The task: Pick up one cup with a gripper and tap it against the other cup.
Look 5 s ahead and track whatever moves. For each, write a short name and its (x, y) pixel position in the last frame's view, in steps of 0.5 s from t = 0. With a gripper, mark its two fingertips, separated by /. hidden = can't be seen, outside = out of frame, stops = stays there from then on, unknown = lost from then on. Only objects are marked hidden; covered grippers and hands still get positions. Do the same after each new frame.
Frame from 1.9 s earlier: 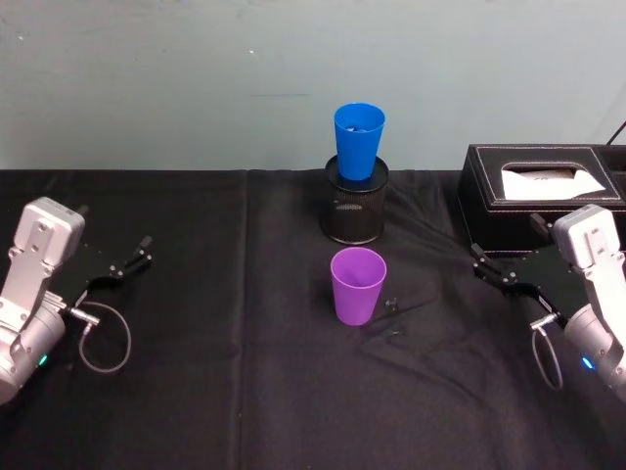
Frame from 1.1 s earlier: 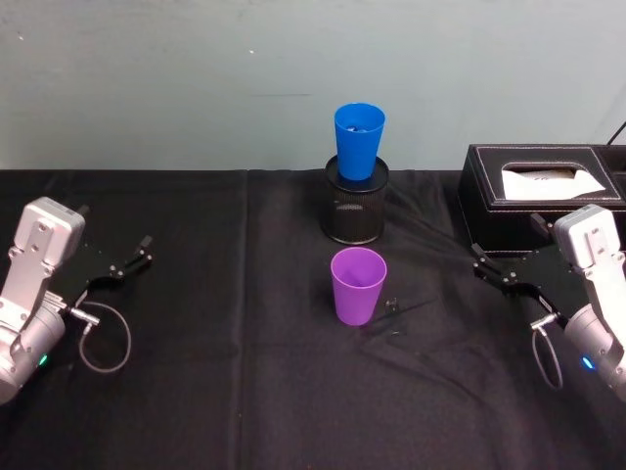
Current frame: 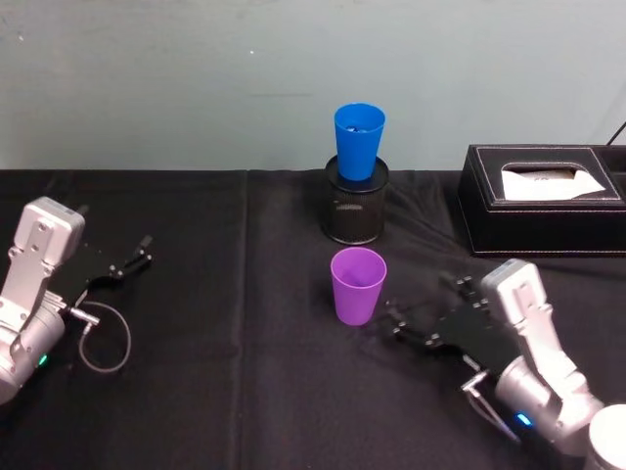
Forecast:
purple plastic cup: (358, 285) (355, 282) (353, 280) (350, 277) (363, 245) (374, 231) stops
robot's right gripper: (389, 315)/(437, 279) (341, 302)/(387, 268) (322, 284)/(369, 254) (321, 276)/(361, 253) (334, 240)/(371, 217) (345, 224)/(383, 203) stops

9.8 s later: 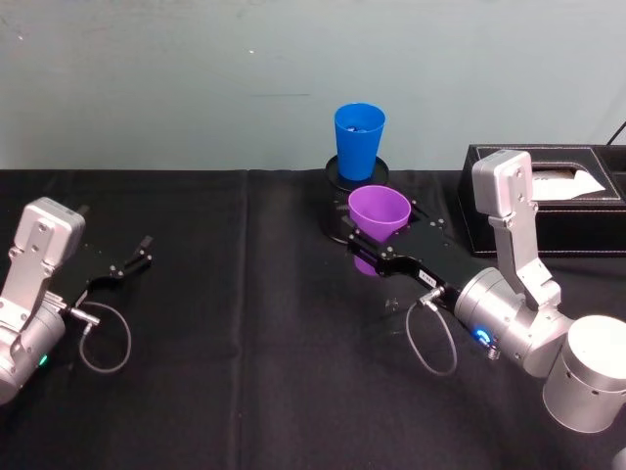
purple plastic cup: (377, 228) (380, 209) (380, 186) (373, 168) stops
robot's right gripper: (346, 223)/(384, 202) (349, 206)/(388, 186) (350, 172)/(388, 158) (345, 155)/(382, 144) stops

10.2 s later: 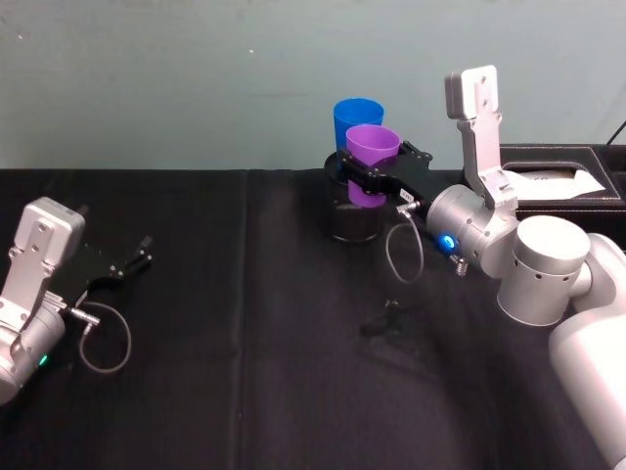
purple plastic cup: (371, 164) (371, 164) (371, 164) (371, 164) (371, 164) (371, 164) (371, 164) (371, 176) (370, 200) (369, 230) (365, 277)
robot's right gripper: (343, 153)/(380, 142) (343, 153)/(380, 142) (343, 153)/(380, 142) (343, 153)/(380, 142) (343, 153)/(380, 142) (343, 153)/(380, 142) (343, 153)/(380, 142) (343, 153)/(380, 142) (341, 184)/(379, 170) (339, 227)/(379, 209) (336, 274)/(374, 256)

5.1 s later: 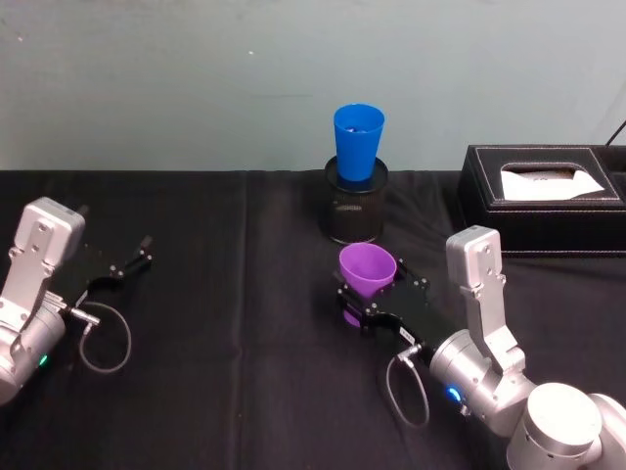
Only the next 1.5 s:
purple plastic cup: (365, 283) (366, 295) stops
robot's right gripper: (336, 277)/(374, 258) (335, 282)/(385, 257) (366, 212)/(424, 192) (436, 210)/(496, 202)

